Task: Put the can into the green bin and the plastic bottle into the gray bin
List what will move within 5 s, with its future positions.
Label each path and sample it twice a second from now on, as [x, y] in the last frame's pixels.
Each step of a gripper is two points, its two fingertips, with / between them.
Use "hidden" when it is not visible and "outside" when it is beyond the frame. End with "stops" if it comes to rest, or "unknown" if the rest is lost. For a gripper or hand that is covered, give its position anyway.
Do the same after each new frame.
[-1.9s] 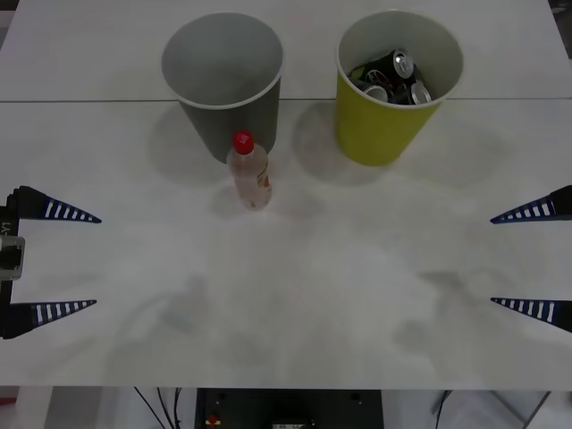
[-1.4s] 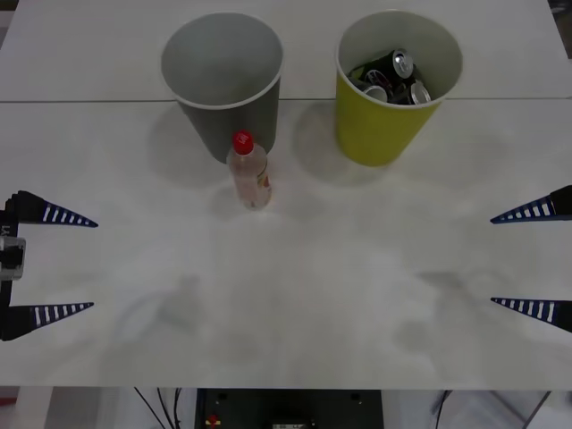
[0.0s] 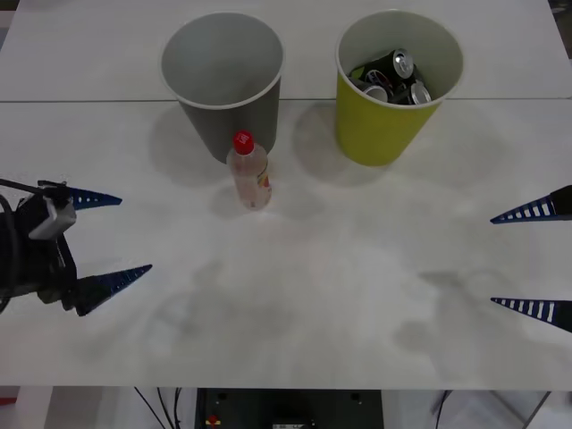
robot's left gripper: [144, 267]/[117, 206] [185, 246]/[141, 201] [193, 234]/[146, 197] [215, 228]/[165, 199] [233, 221]/[181, 202] [250, 213]/[198, 197] [264, 200]/[212, 189] [268, 188]/[216, 180] [270, 175]/[218, 168] [270, 171]/[219, 164] [259, 169]/[230, 165]

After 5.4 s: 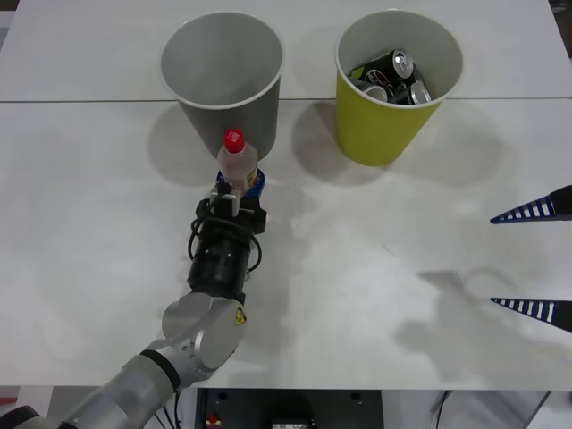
plastic bottle with red cap: [240, 171] [236, 174] [218, 178] [198, 184] [162, 188] [128, 175] [97, 156] [91, 98] [118, 22] [177, 2] [227, 9]
robot's left gripper: [249, 167]/[240, 166] [247, 171]/[237, 169] [230, 181]/[220, 177] [209, 192]/[200, 186] [170, 203]/[161, 196] [139, 198]/[131, 189] [100, 174]/[93, 164] [101, 120]/[94, 111] [132, 41]/[125, 31] [187, 11]/[180, 2] [232, 10]/[224, 2]

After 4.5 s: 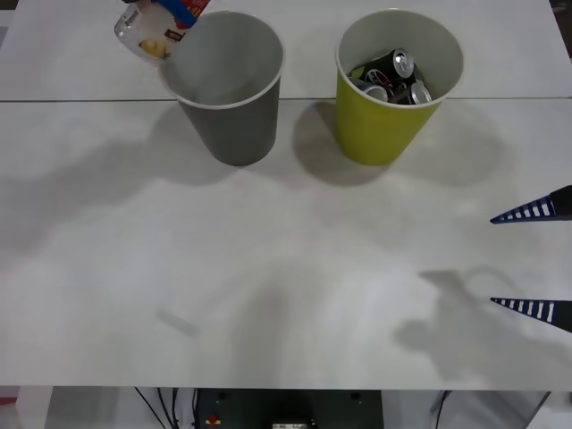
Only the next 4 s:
plastic bottle with red cap: [173, 2] [226, 7] [240, 37] [242, 56] [244, 74] [246, 92] stops
robot's left gripper: [184, 12]/[176, 3] [231, 9]/[223, 1] [245, 23]/outside [214, 32]/outside [152, 83]/[126, 30] [101, 159]/[87, 95] [86, 226]/[79, 156] [90, 263]/[89, 192] [104, 283]/[104, 211]

